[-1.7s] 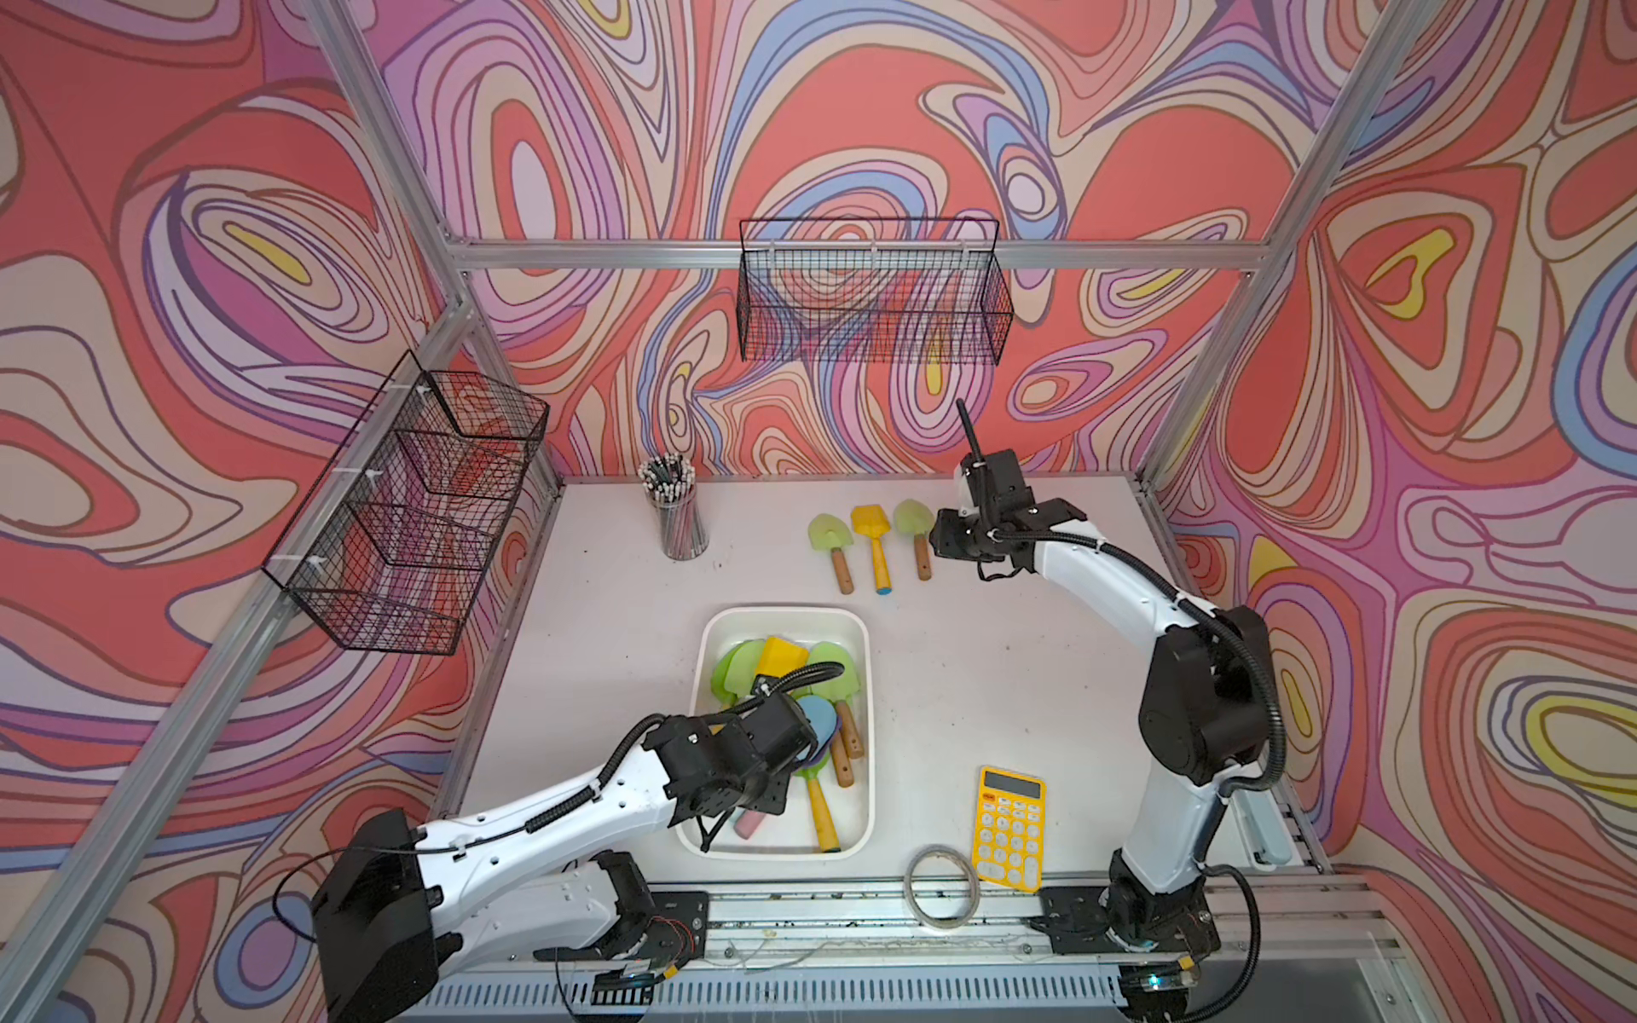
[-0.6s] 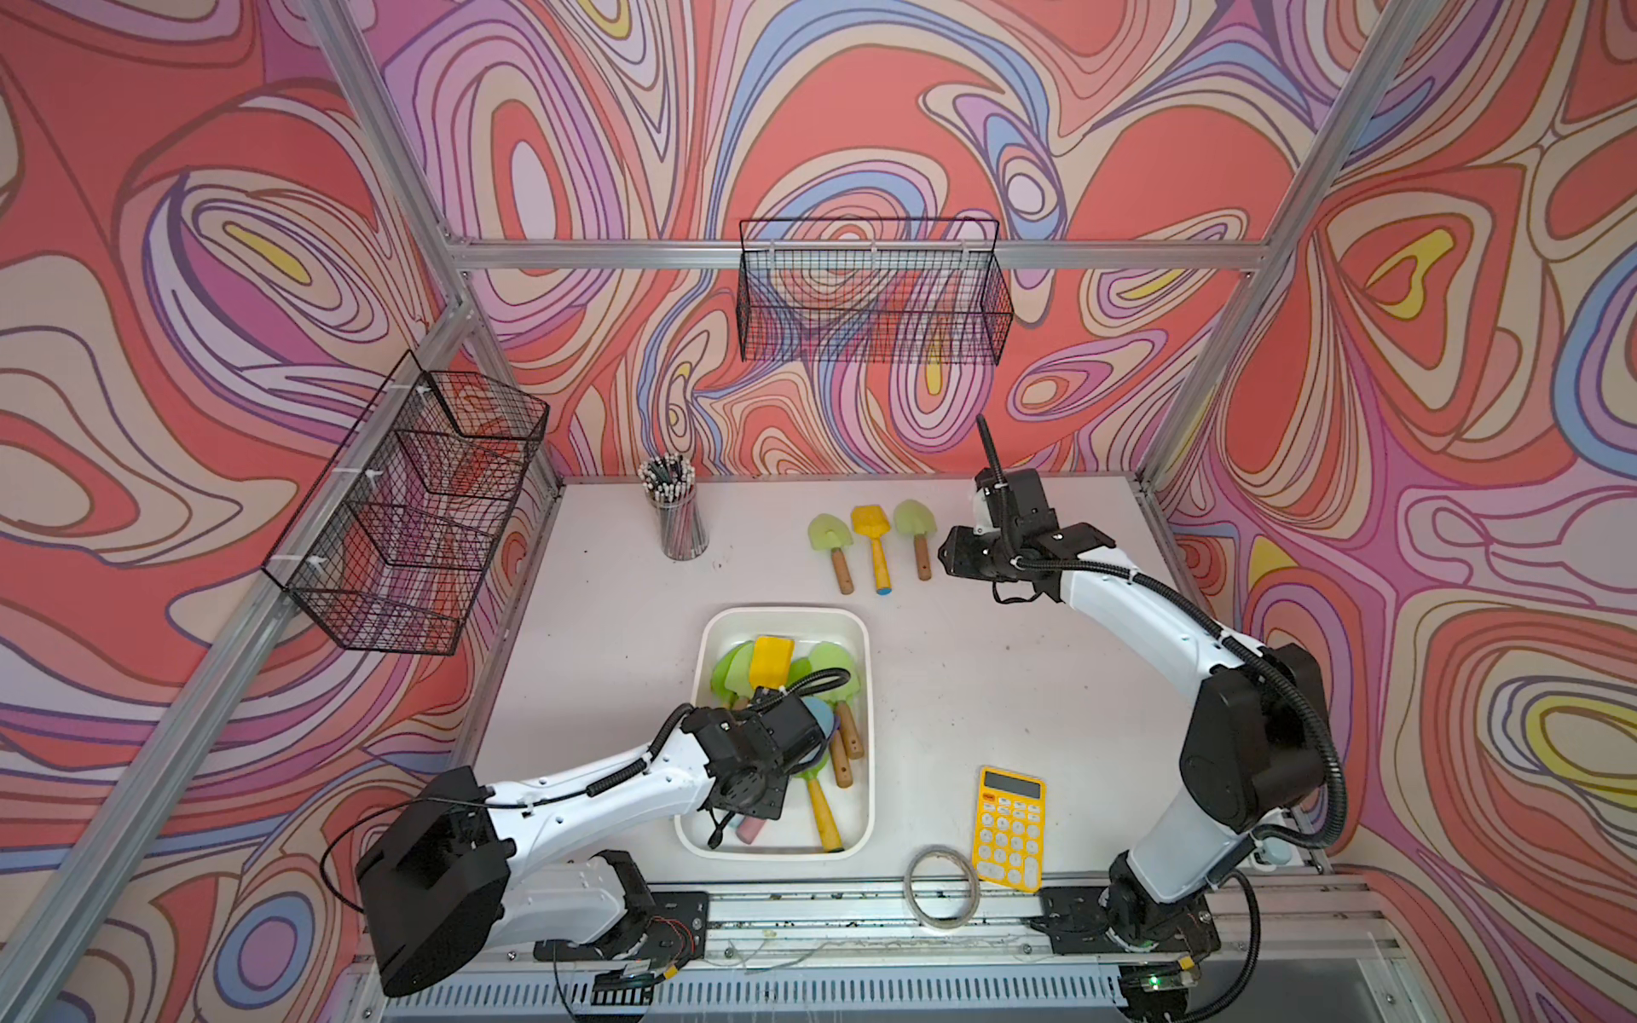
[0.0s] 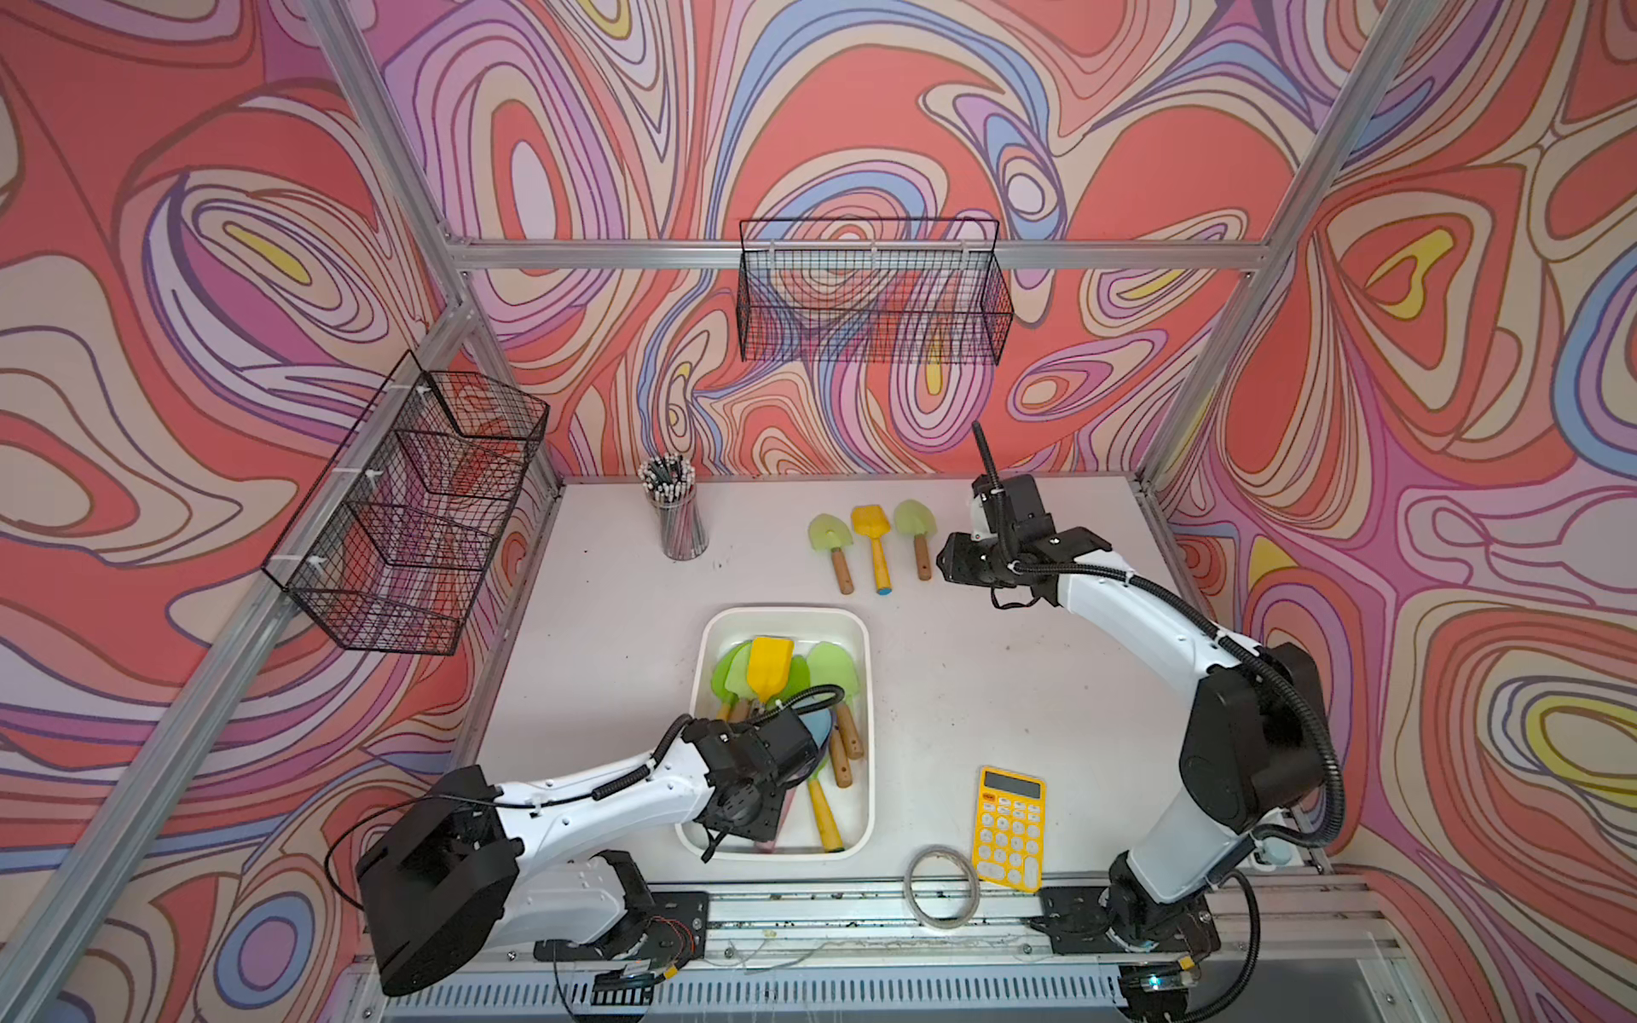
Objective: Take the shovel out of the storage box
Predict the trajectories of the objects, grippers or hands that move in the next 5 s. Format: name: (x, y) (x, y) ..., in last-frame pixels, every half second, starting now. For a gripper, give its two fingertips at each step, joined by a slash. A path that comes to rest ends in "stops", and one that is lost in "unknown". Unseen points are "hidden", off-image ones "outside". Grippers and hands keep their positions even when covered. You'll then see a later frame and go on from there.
light blue shovel: (788, 754) (779, 747) (778, 725) (794, 671) (827, 605) (848, 577) (858, 574) (864, 575) (866, 569) (885, 546) (926, 548)
robot's left gripper: (734, 814)/(761, 820) (754, 824)/(766, 828) (767, 795)/(782, 798) (789, 741)/(804, 741) (851, 677)/(861, 675) (878, 655)/(885, 653) (893, 652)/(899, 650) (900, 655)/(905, 653) (872, 668)/(894, 665) (793, 702)/(828, 703) (777, 754)/(815, 762)
robot's right gripper: (938, 561)/(959, 564) (938, 564)/(960, 567) (943, 571)/(965, 574) (902, 607)/(922, 610) (880, 601)/(888, 606) (878, 589)/(876, 595) (874, 585)/(868, 589) (870, 584)/(866, 587) (862, 583)/(860, 585) (877, 540)/(881, 542) (924, 548)/(931, 549)

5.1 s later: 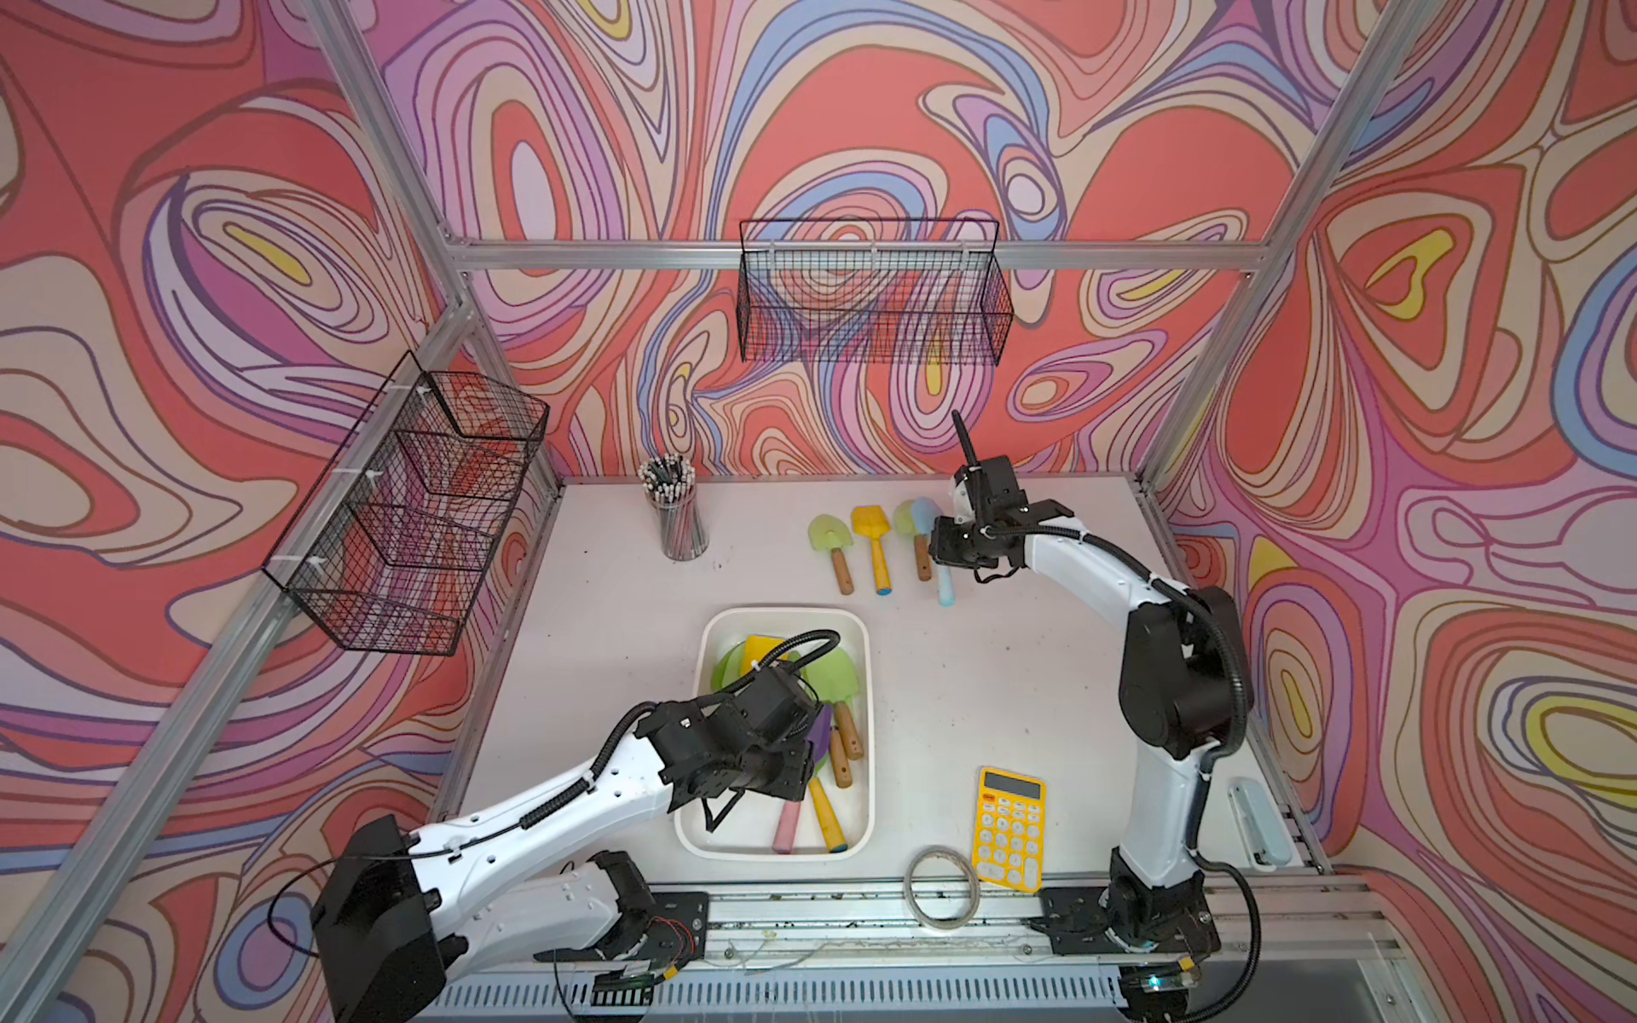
purple shovel with pink handle: (801, 772) (801, 772) (801, 772) (801, 772) (801, 772) (801, 772) (800, 771) (795, 757) (792, 721) (813, 671) (852, 619)
robot's left gripper: (774, 760)/(811, 770) (759, 788)/(797, 798) (760, 795)/(798, 804) (760, 807)/(800, 819) (758, 817)/(794, 830) (768, 818)/(798, 828) (779, 820)/(794, 824) (775, 811)/(791, 815) (782, 772)/(797, 772) (819, 720)/(832, 718) (865, 673)/(875, 671)
robot's right gripper: (933, 549)/(940, 550) (957, 549)/(964, 550) (956, 542)/(964, 543) (949, 539)/(969, 541) (971, 513)/(994, 517) (968, 532)/(990, 537) (972, 531)/(994, 535) (974, 541)/(996, 545) (969, 585)/(990, 589) (926, 605)/(946, 610) (887, 609)/(899, 615)

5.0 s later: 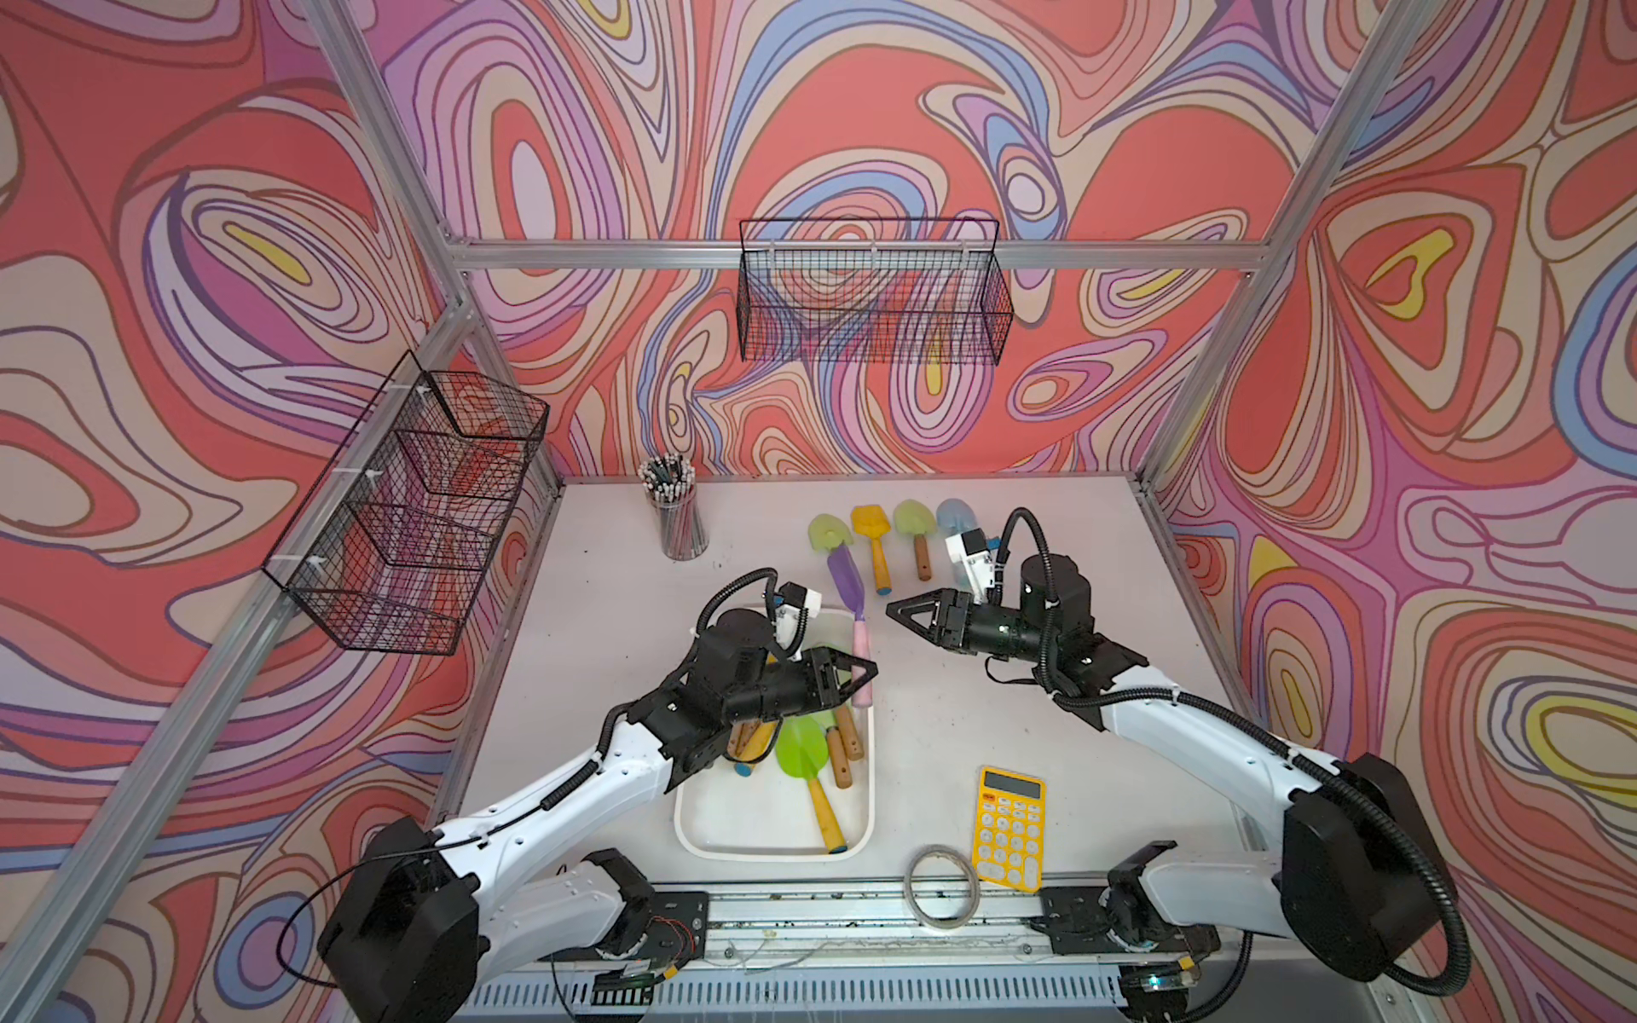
purple shovel with pink handle: (852, 619) (864, 606) (870, 601) (871, 597) (871, 597) (882, 586) (926, 539) (968, 536) (991, 539) stops
robot's left gripper: (865, 673)/(875, 671) (881, 657)/(888, 654) (890, 650)/(895, 647) (891, 649)/(896, 646) (889, 650)/(897, 645) (833, 673)/(860, 665) (791, 720)/(826, 712) (799, 770)/(838, 765) (800, 804)/(840, 805) (791, 799)/(822, 803) (770, 773)/(800, 778)
robot's right gripper: (887, 609)/(899, 615) (880, 592)/(883, 597) (874, 591)/(875, 596) (869, 591)/(869, 595) (866, 594)/(866, 596) (870, 590)/(871, 593) (922, 524)/(927, 527) (964, 528)/(971, 530) (988, 540)/(996, 542) stops

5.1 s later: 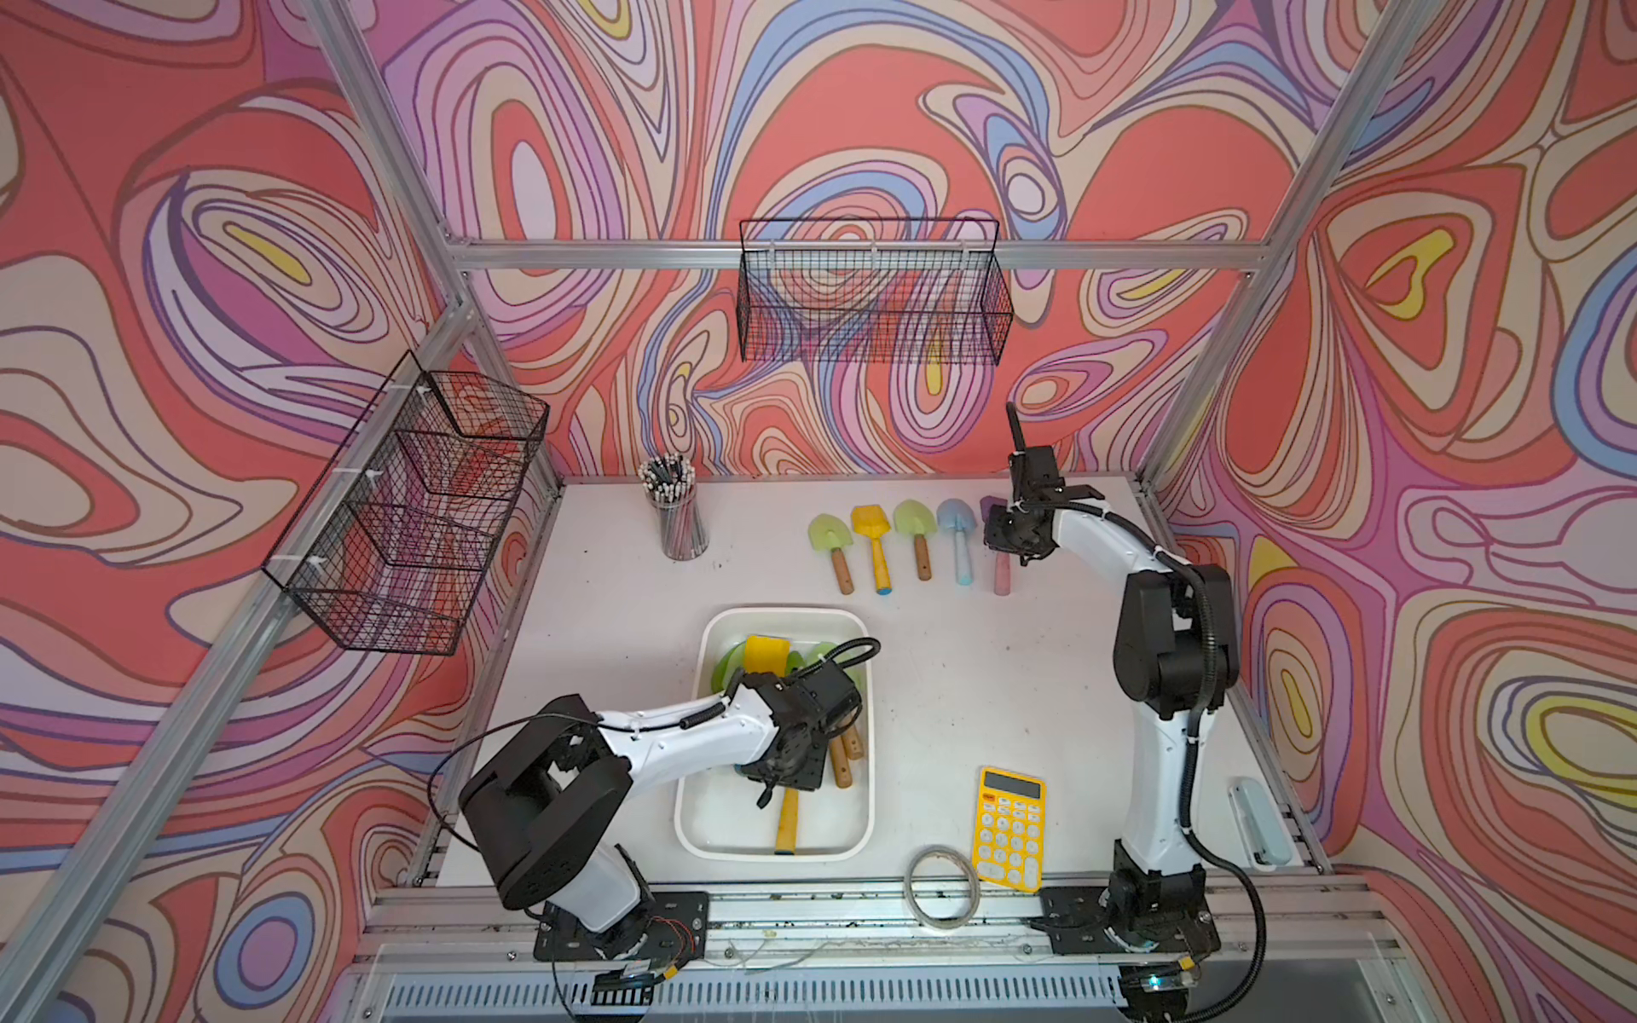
green shovel with yellow handle: (795, 777) (798, 765) (798, 765) (798, 765) (798, 764) (795, 762) (783, 712) (786, 657) (816, 605) (839, 579) (851, 568)
robot's left gripper: (774, 768)/(803, 774) (779, 748)/(809, 755) (777, 731)/(823, 738) (761, 788)/(807, 799) (759, 809)/(798, 818) (775, 814)/(790, 817) (781, 781)/(797, 783) (779, 713)/(794, 711) (827, 666)/(838, 662) (859, 642)/(866, 637) (872, 633)/(876, 628)
robot's right gripper: (998, 539)/(1006, 541) (1001, 543)/(1008, 544) (999, 542)/(1007, 542) (991, 542)/(1015, 544) (1008, 513)/(1035, 518) (998, 531)/(1022, 537) (974, 544)/(998, 549) (950, 556)/(970, 563) (903, 581)/(914, 590) (880, 572)/(879, 581) (864, 579)/(859, 586)

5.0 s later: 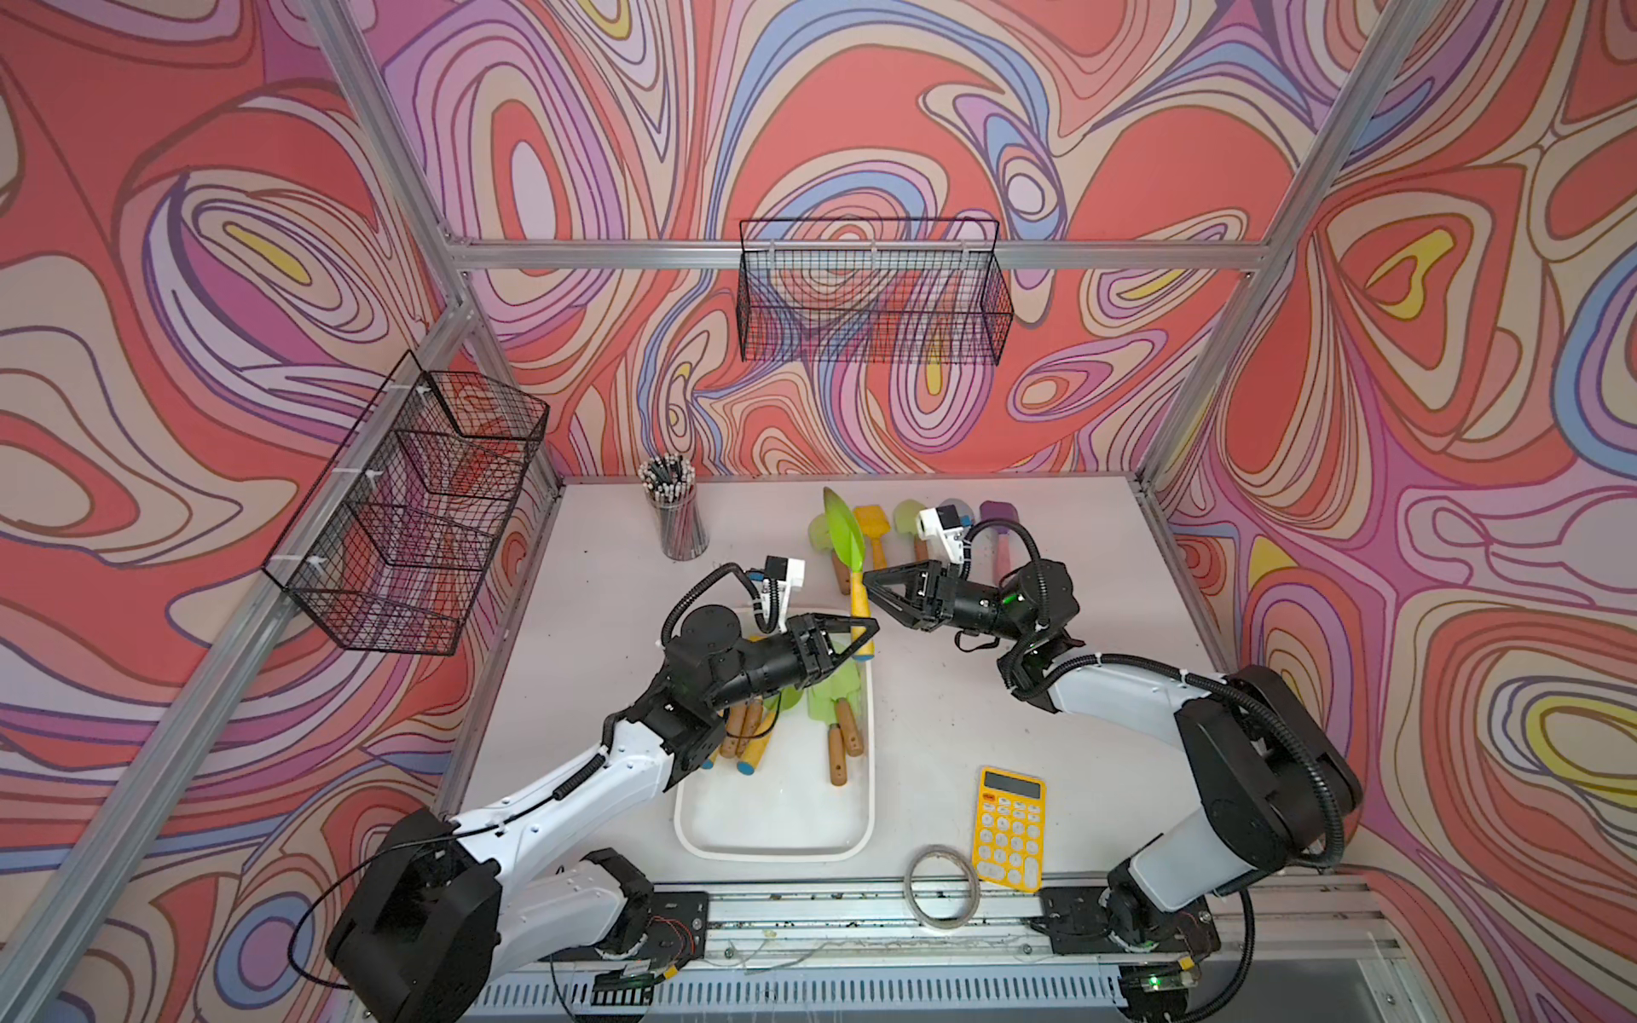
green shovel with yellow handle: (852, 568) (857, 565) (857, 565) (868, 563) (912, 555) (955, 548) (997, 542) (1034, 540) stops
robot's left gripper: (872, 632)/(876, 628) (877, 632)/(880, 628) (877, 631)/(881, 628) (879, 631)/(882, 628) (814, 650)/(839, 642) (745, 698)/(780, 693) (733, 706)/(769, 703) (727, 720)/(761, 717) stops
robot's right gripper: (864, 578)/(859, 586) (861, 571)/(854, 578) (859, 567)/(854, 572) (856, 569)/(852, 572) (883, 549)/(881, 553) (932, 521)/(937, 524) (1004, 536)/(1012, 537) (1049, 531)/(1056, 533) (1037, 529)/(1045, 531) (1028, 534)/(1046, 538) (1051, 510)/(1078, 519)

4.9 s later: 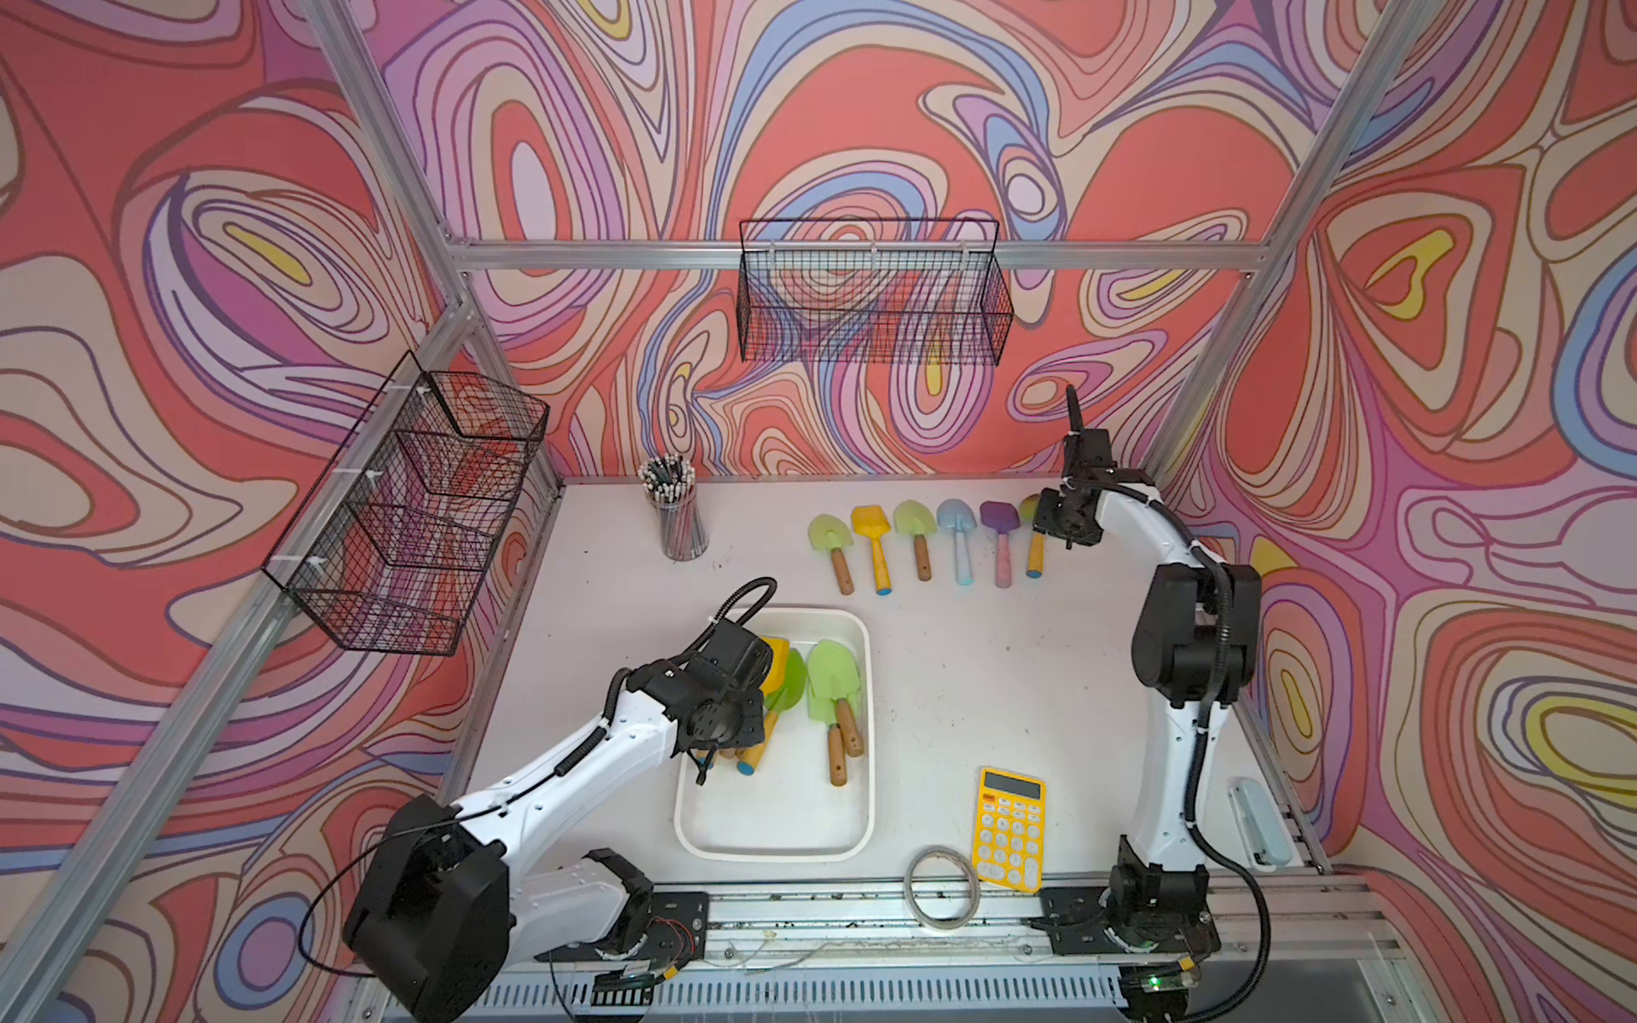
yellow shovel with wooden handle: (757, 685) hidden hidden hidden hidden (749, 688) (753, 676) (790, 627) (829, 581) (849, 560) (854, 555)
robot's left gripper: (731, 726)/(751, 725) (753, 733)/(772, 734) (756, 712)/(777, 712) (746, 717)/(761, 717) (745, 729)/(762, 730) (743, 747)/(762, 748) (747, 740)/(760, 740) (779, 684)/(792, 683) (838, 656)/(847, 653) (866, 629)/(871, 625) (871, 625)/(875, 622)
robot's right gripper: (1042, 524)/(1068, 531) (1051, 514)/(1077, 525) (1023, 518)/(1049, 528) (1010, 534)/(1036, 543) (1006, 543)/(1033, 551) (1004, 547)/(1031, 554) (1005, 543)/(1032, 551) (973, 557)/(995, 567) (916, 553)/(922, 563) (876, 560)/(873, 568) (857, 572)/(852, 577)

